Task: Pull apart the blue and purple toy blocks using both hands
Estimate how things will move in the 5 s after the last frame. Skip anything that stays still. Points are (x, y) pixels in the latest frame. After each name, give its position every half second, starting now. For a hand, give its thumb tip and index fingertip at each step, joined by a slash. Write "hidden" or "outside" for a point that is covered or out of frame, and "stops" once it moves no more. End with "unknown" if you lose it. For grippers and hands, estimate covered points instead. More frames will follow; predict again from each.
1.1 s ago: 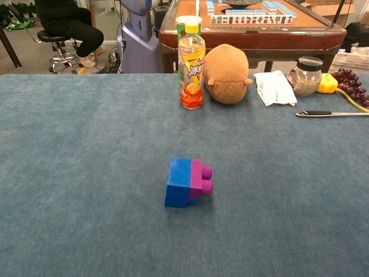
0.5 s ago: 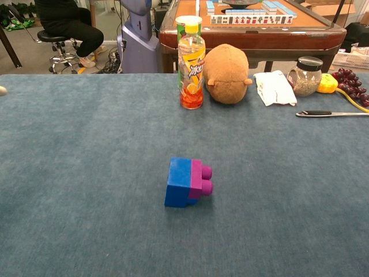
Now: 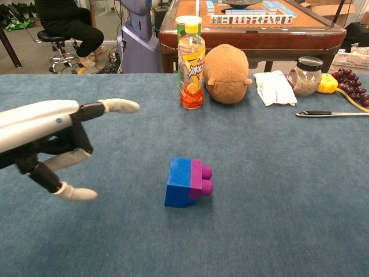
blue toy block: (180, 182) (180, 182) (180, 182) (180, 180) (178, 177) (178, 178) (175, 177) (173, 160) (166, 118) (159, 81) (155, 68)
purple toy block: (200, 179) (200, 179) (200, 179) (198, 179) (196, 179) (196, 179) (195, 179) (192, 158) (183, 108) (173, 66) (170, 52)
left robot hand: (96, 195)/(139, 107) (152, 199)/(192, 118) (170, 197)/(203, 125) (167, 192)/(196, 128) (163, 188)/(190, 136) (164, 191)/(188, 152) (161, 192)/(181, 155) (160, 175)/(174, 136) (159, 133)/(159, 96) (154, 96)/(146, 62) (151, 82)/(142, 47)
right robot hand: outside outside outside outside outside outside outside outside (368, 61)/(340, 9) (303, 48)/(281, 3) (245, 41)/(227, 5)

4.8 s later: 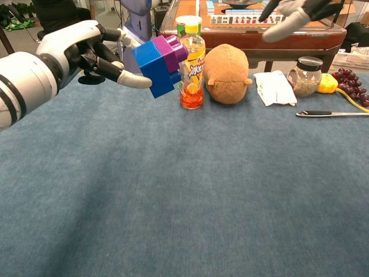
blue toy block: (155, 69) (155, 66) (155, 66) (154, 69) (156, 68) (158, 68) (159, 68) (157, 70) (140, 98) (127, 164) (117, 165)
purple toy block: (170, 53) (171, 50) (170, 49) (169, 52) (171, 50) (173, 50) (174, 49) (179, 49) (210, 58) (253, 109) (282, 154)
left robot hand: (151, 84)/(142, 48) (151, 80)/(142, 44) (150, 80)/(141, 45) (149, 83)/(140, 48) (150, 81)/(141, 46) (153, 83)/(144, 45) (153, 83)/(144, 45) (150, 86)/(141, 49) (131, 111)/(126, 76) (115, 177)/(125, 141) (55, 154)/(68, 102)
right robot hand: (264, 38)/(245, 0) (216, 44)/(200, 13) (196, 54)/(179, 23) (181, 59)/(167, 27) (175, 59)/(161, 28) (175, 60)/(161, 30) (175, 60)/(165, 32) (179, 60)/(172, 33) (212, 72)/(201, 42) (262, 125)/(240, 99) (318, 103)/(284, 52)

